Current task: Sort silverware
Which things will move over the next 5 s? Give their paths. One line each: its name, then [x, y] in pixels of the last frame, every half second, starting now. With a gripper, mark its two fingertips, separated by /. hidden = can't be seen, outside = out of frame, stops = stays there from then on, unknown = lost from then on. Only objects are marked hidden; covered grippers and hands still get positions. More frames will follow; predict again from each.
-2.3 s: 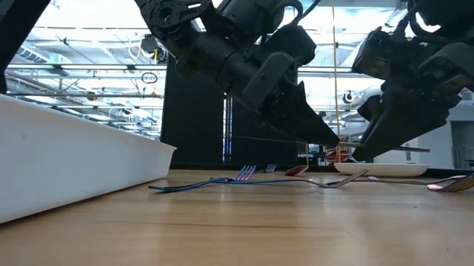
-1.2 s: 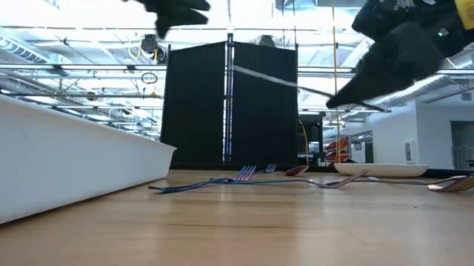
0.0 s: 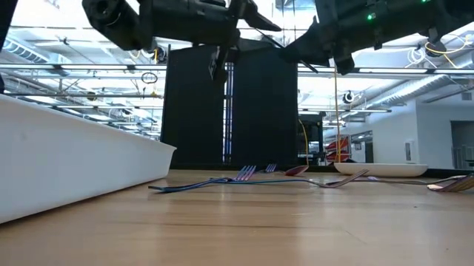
iridescent table knife: [270, 38] [269, 38] [268, 37] [268, 35] [261, 28] [186, 31] [84, 41] [24, 69] [9, 89] hidden hidden
robot's left gripper: [276, 36]/[282, 20] [273, 46]/[279, 31] [274, 40]/[279, 29] [281, 25]/[282, 23] [280, 23]/[280, 23] [218, 25]/[219, 24] [132, 48]/[133, 47] [25, 103]/[26, 102] outside outside outside
robot's right gripper: [282, 56]/[283, 57] [282, 55]/[283, 56] [280, 52]/[281, 53] [279, 45]/[280, 46] [279, 29]/[285, 37] [303, 29]/[307, 41] [304, 34]/[308, 45] [303, 32]/[307, 44] [304, 32]/[307, 44] [304, 34]/[308, 45] [305, 36]/[308, 47]

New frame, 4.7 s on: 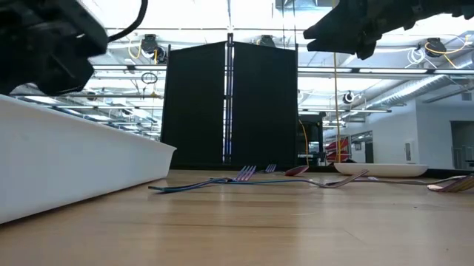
iridescent utensil with curved handle: [411, 182] [411, 182] [411, 182] [411, 182] [411, 182] [411, 182] [411, 182] [411, 182] [411, 182] [411, 182] [391, 181]
robot's left gripper: outside [96, 61]/[103, 53] outside outside outside outside outside outside outside outside outside
robot's right gripper: [304, 35]/[308, 46] [305, 36]/[308, 47] [345, 59]/[340, 80] outside outside outside outside outside outside outside outside

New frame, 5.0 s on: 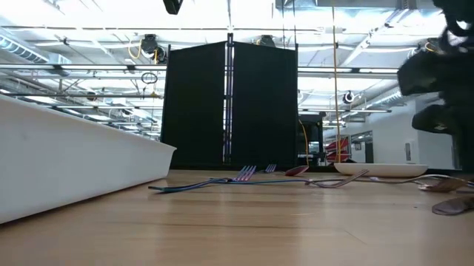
iridescent table knife: [473, 203] [473, 204] [420, 198] [385, 194] [378, 195] [366, 196] [354, 196] [350, 197] [348, 197] [347, 190] [349, 190]
iridescent copper-toned fork: [456, 183] [450, 182] [448, 182] stops
robot's left gripper: outside outside outside outside [319, 69]/[322, 64] [321, 83]/[325, 78] [322, 82]/[325, 78] [331, 99]/[342, 89] [326, 117]/[337, 109] [329, 131]/[338, 122] [370, 146]/[387, 144]
robot's right gripper: outside outside [397, 175]/[397, 175] [400, 139]/[400, 139] [471, 174]/[471, 174] [468, 194]/[468, 194] [458, 173]/[458, 173] [473, 182]/[473, 182] outside outside outside

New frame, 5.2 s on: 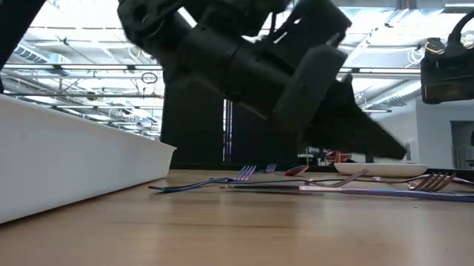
robot's left gripper: [388, 132]/[411, 134] [359, 169]/[373, 176] [355, 187]/[365, 191] [347, 203]/[355, 209] [350, 205]/[351, 206] [363, 174]/[365, 175] [362, 161]/[363, 161] [353, 111]/[353, 111] [288, 71]/[288, 71] [294, 42]/[294, 40] [317, 93]/[322, 85]
robot's right gripper: outside outside outside outside outside [456, 157]/[456, 157] [455, 172]/[455, 172] [438, 167]/[438, 167] [447, 164]/[447, 164] [436, 159]/[436, 159] [455, 171]/[455, 171]

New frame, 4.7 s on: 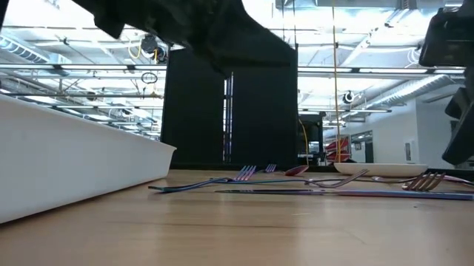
iridescent table knife: [345, 194] [345, 194] [345, 194] [344, 191] [343, 189] [343, 189] [343, 189] [343, 186] [342, 171] [345, 166] [348, 154]
robot's left gripper: [297, 52]/[299, 45] [327, 115]/[332, 105] [348, 139]/[354, 134] [344, 157]/[351, 154] [343, 165]/[349, 166] [352, 182]/[360, 187] [352, 186]/[356, 189] [352, 186]/[354, 188] [349, 173]/[351, 175] [345, 156]/[346, 157] [361, 133]/[362, 134]
robot's right gripper: [447, 159]/[447, 159] [457, 179]/[457, 179] [460, 188]/[460, 188] [464, 195]/[464, 195] [467, 197]/[467, 197] [469, 198]/[469, 198] [469, 198]/[469, 198] [469, 199]/[469, 199] [457, 170]/[457, 170] [429, 137]/[429, 137] [408, 121]/[396, 128]

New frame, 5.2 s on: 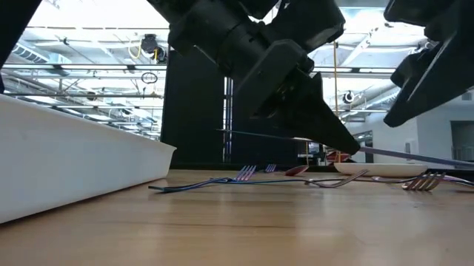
iridescent table knife: [350, 147] [358, 131] [359, 103] [361, 109] [354, 113] [314, 72] [252, 8] [237, 1] [233, 3] stops
robot's left gripper: [361, 132]/[362, 133] [364, 118]/[365, 122] [379, 87]/[379, 92] [375, 88]/[374, 94] [327, 49]/[328, 53] outside [218, 1]/outside outside outside outside outside
robot's right gripper: [409, 108]/[390, 122] [415, 110]/[395, 128] [409, 110]/[391, 127] [403, 127]/[402, 128] [390, 129]/[390, 130] [331, 89]/[331, 89] [253, 20]/[253, 20] [240, 11]/[240, 11] [232, 17]/[232, 17] [231, 15]/[231, 15] [231, 12]/[231, 14]

